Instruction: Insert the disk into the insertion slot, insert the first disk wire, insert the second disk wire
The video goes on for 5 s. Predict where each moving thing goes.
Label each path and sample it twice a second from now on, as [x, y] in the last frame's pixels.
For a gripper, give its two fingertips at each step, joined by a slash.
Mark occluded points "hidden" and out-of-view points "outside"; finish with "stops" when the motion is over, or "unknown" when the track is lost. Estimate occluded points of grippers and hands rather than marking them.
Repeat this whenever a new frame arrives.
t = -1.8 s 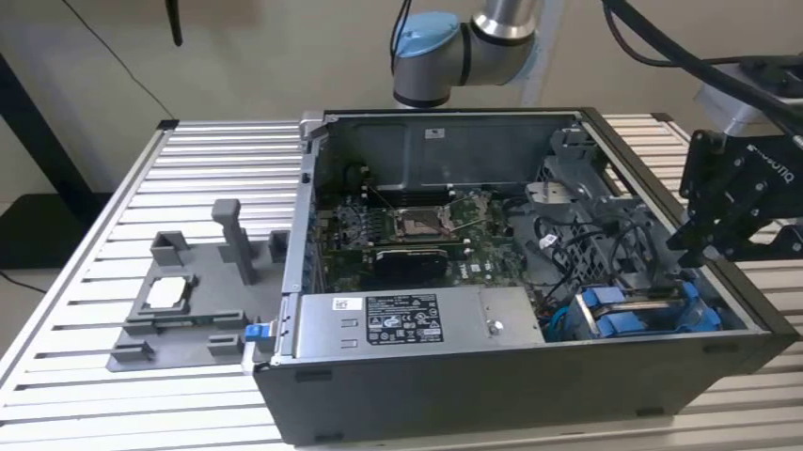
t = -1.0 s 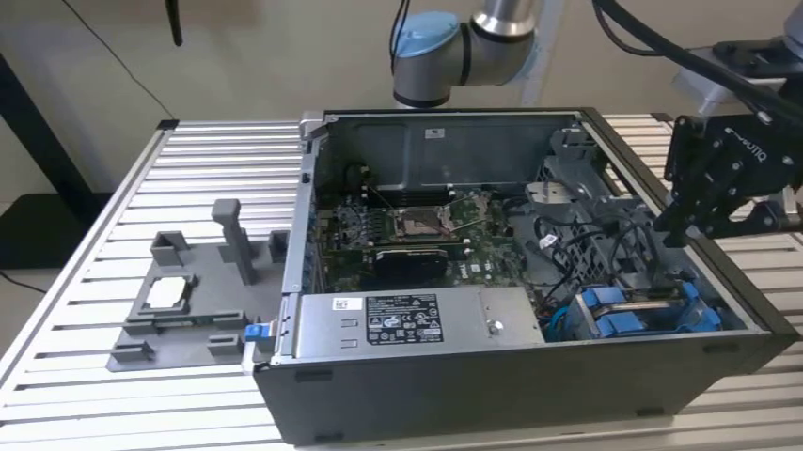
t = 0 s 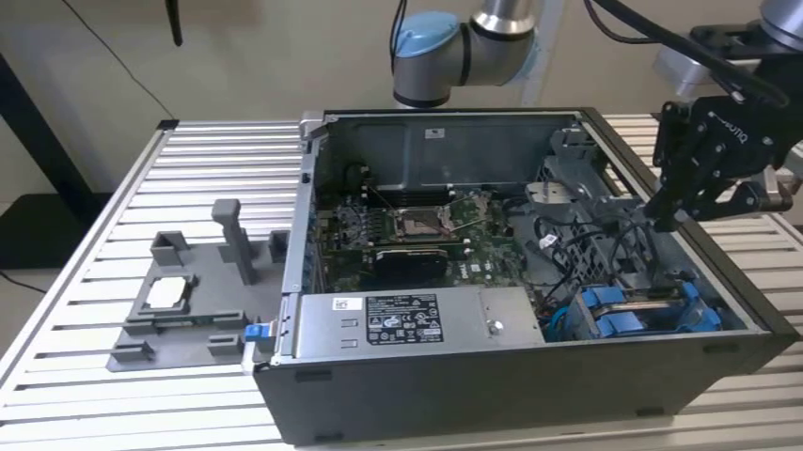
gripper: [653, 216]/[662, 229] [644, 215]/[653, 228] [636, 214]/[644, 227] [633, 215]/[642, 228] [628, 214]/[637, 227] [621, 215]/[629, 228] [613, 217]/[622, 230] [610, 220]/[619, 233] [603, 218]/[612, 229] [598, 220]/[608, 232] [595, 220]/[605, 232]

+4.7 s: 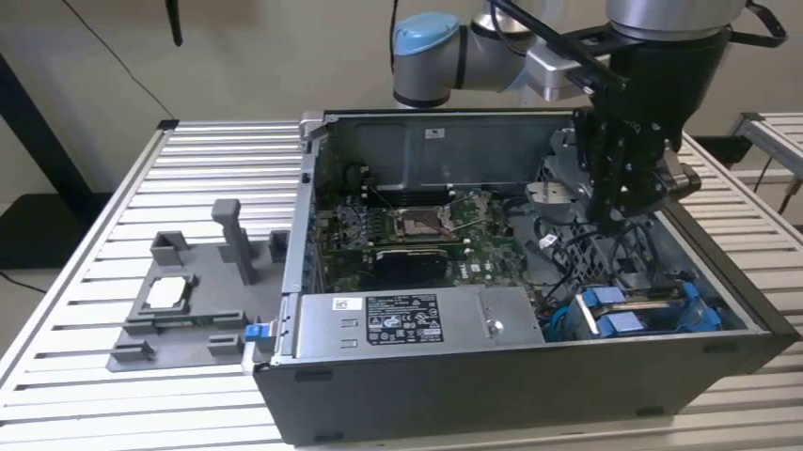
gripper: [596, 220]/[606, 232] [595, 220]/[605, 232] [596, 220]/[607, 232] [598, 224]/[603, 229] [598, 224]/[602, 229] [599, 225]/[602, 229] [602, 231]/[606, 235] [607, 237]/[611, 241] [612, 243]/[616, 248] [618, 250]/[622, 255] [622, 256]/[626, 261]

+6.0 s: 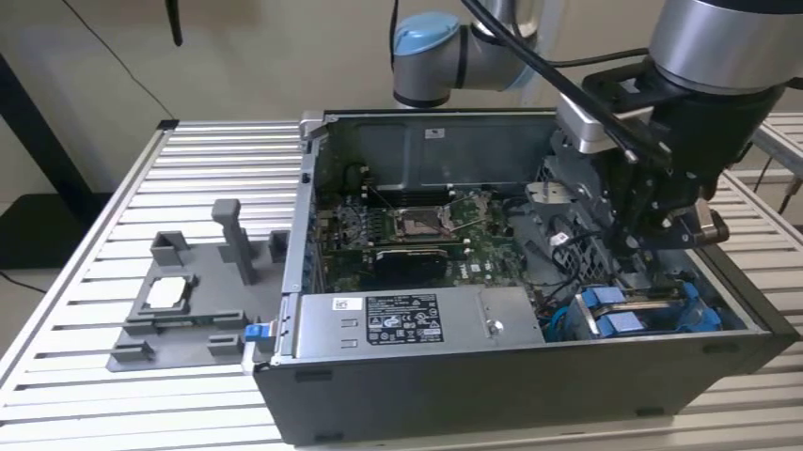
black disk cable: [586, 244] [590, 246] [593, 248] [595, 250] [596, 251] stops
gripper: [616, 247]/[619, 252] [625, 252]/[628, 258] [633, 258]/[637, 263] [640, 263]/[644, 269] [643, 266]/[647, 271] [643, 267]/[647, 273] [642, 268]/[646, 273] [642, 270]/[646, 276] [642, 273]/[645, 278] stops

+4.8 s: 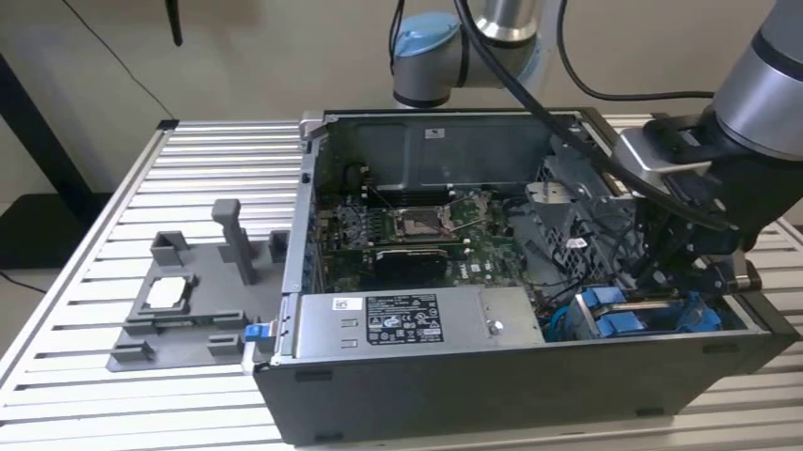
gripper: [641, 278]/[644, 283] [641, 280]/[644, 285] [641, 281]/[644, 287] [639, 284]/[642, 289] [639, 285]/[642, 290] [638, 286]/[641, 292] [638, 278]/[645, 291] [642, 272]/[649, 285] [645, 269]/[652, 281] [647, 266]/[655, 278] [650, 262]/[658, 275]

